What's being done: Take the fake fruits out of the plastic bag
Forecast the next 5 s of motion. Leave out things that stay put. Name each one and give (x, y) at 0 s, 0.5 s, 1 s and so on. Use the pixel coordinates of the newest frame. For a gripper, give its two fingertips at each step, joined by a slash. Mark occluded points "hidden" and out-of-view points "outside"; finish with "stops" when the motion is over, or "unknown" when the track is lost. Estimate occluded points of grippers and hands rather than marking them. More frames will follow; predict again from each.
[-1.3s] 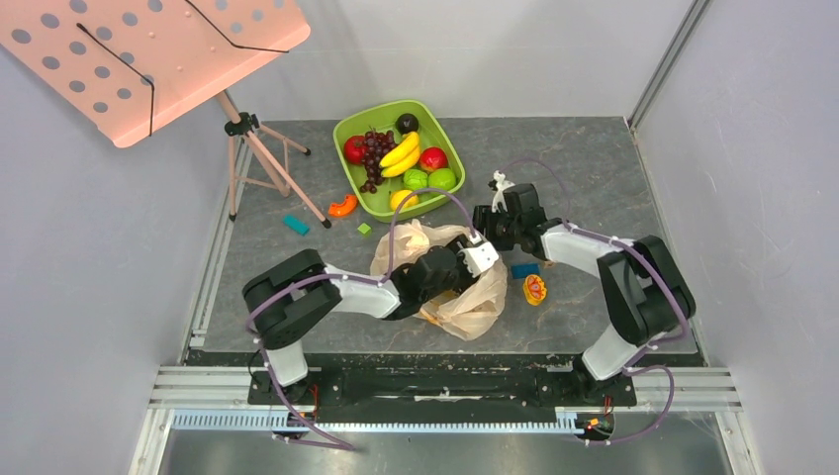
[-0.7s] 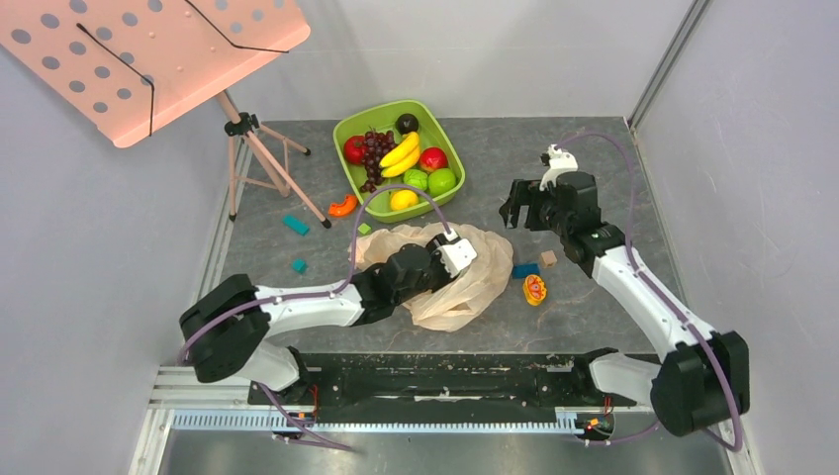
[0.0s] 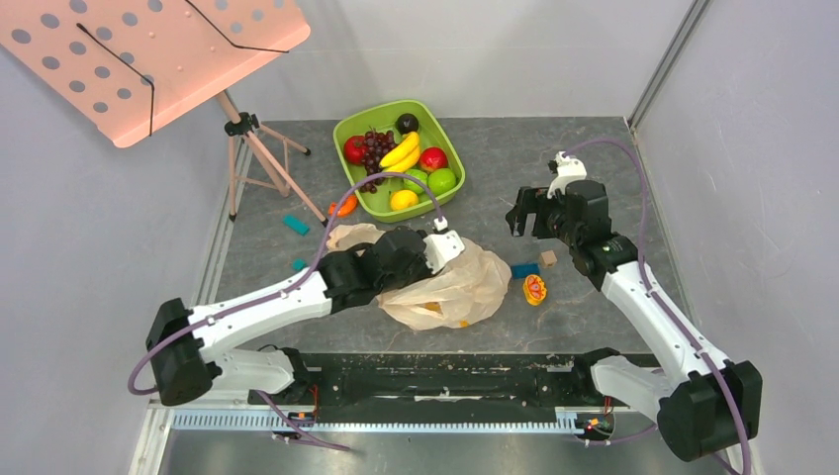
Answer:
beige plastic bag: (430, 277) (427, 282) (426, 279) (437, 275) (447, 273) (455, 272) (459, 271) (459, 272) (469, 258) (502, 214) (502, 187)
yellow-orange fake fruit: hidden hidden hidden (426, 270) (424, 226) (422, 169) (422, 123) (414, 115) (402, 119) (390, 125) (383, 129)
robot's left gripper: (420, 261)/(432, 280) (400, 254)/(413, 272) (403, 254)/(416, 272) (406, 255)/(419, 273) (411, 226)/(426, 247) (401, 165)/(420, 178) (409, 106)/(427, 114) (399, 112)/(416, 117) (386, 112)/(411, 119) (383, 112)/(413, 120) (368, 76)/(404, 80)
robot's right gripper: (508, 215)/(542, 212) (488, 255)/(514, 243) (479, 272)/(501, 271) (486, 274)/(486, 274) (515, 253)/(515, 253) (520, 254)/(520, 254) (520, 269)/(520, 269) (518, 273)/(518, 273) (518, 267)/(518, 267) (525, 216)/(525, 216) (571, 160)/(575, 157)

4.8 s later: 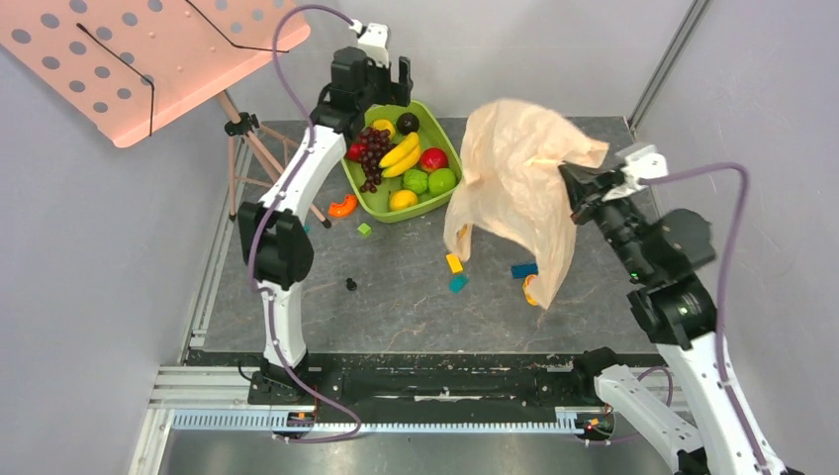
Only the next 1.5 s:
beige plastic bag: (519, 190) (483, 185) (499, 201) (505, 207)
robot's left gripper: (377, 78)/(410, 84) (365, 102)/(399, 99) (353, 169)/(385, 161) (355, 221)/(388, 219)
robot's right gripper: (560, 161)/(560, 161) (529, 184)/(573, 160) (553, 186)/(601, 178) (539, 236)/(580, 231)

